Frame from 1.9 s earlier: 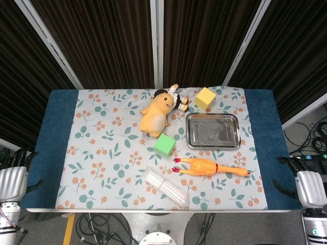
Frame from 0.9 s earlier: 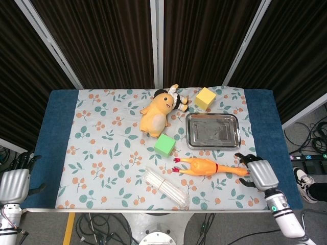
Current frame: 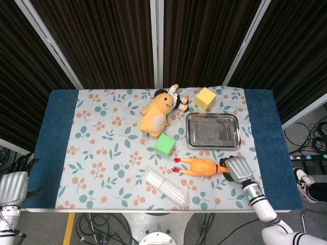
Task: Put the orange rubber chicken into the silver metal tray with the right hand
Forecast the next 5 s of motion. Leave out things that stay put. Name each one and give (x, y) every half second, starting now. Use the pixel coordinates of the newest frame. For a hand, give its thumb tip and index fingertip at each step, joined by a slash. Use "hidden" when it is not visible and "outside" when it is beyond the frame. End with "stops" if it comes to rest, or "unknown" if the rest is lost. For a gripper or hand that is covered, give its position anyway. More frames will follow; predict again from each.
orange rubber chicken: (209, 167) (206, 156) (176, 151) (149, 147) (134, 142) (129, 139) (128, 138) (126, 140) (127, 139) (128, 135) (128, 134)
left robot hand: (44, 188)/(40, 159) (56, 178)/(53, 149) (84, 163)/(86, 130) (108, 155)/(113, 120) (116, 159)/(124, 125) (117, 156)/(124, 123) (116, 150)/(119, 126) (112, 145)/(114, 127) (111, 144)/(113, 123) (113, 146)/(115, 119) (115, 145)/(118, 117)
right robot hand: (224, 174)/(221, 162) (224, 163)/(219, 151) (193, 153)/(187, 143) (164, 145)/(158, 136) (145, 142)/(138, 132) (138, 139)/(131, 127) (137, 138)/(130, 128) (134, 146)/(130, 135) (136, 145)/(132, 134) (139, 140)/(133, 130) (138, 141)/(132, 132)

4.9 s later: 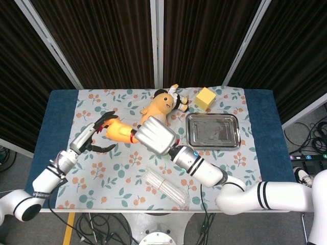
orange rubber chicken: (128, 134) (129, 137) (128, 139) (128, 140) (127, 142) (129, 143) (152, 136) (194, 132) (225, 134) (220, 131) (218, 131)
left robot hand: (115, 145)/(118, 116) (113, 147)/(117, 119) (115, 149)/(121, 120) (114, 146)/(120, 125) (108, 144)/(110, 126) (102, 142)/(102, 125) (93, 144)/(93, 118) (78, 148)/(76, 123) (76, 151)/(74, 125) stops
right robot hand: (137, 140)/(132, 132) (139, 144)/(134, 135) (137, 146)/(132, 137) (136, 148)/(130, 139) (135, 149)/(130, 140) (139, 148)/(134, 139) (169, 140)/(162, 127) (218, 141)/(213, 126) (240, 143)/(240, 131) (233, 139)/(234, 127) (232, 138)/(232, 126)

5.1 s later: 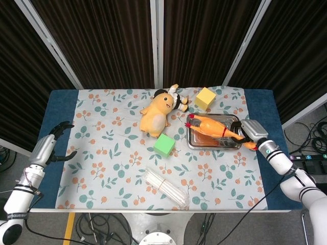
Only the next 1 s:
orange rubber chicken: (218, 131) (222, 130) (224, 129)
left robot hand: (77, 152)/(74, 126) (76, 152)/(73, 127) (69, 154)/(66, 126)
right robot hand: (231, 138)/(232, 127) (239, 144)/(235, 120) (246, 144)/(241, 113)

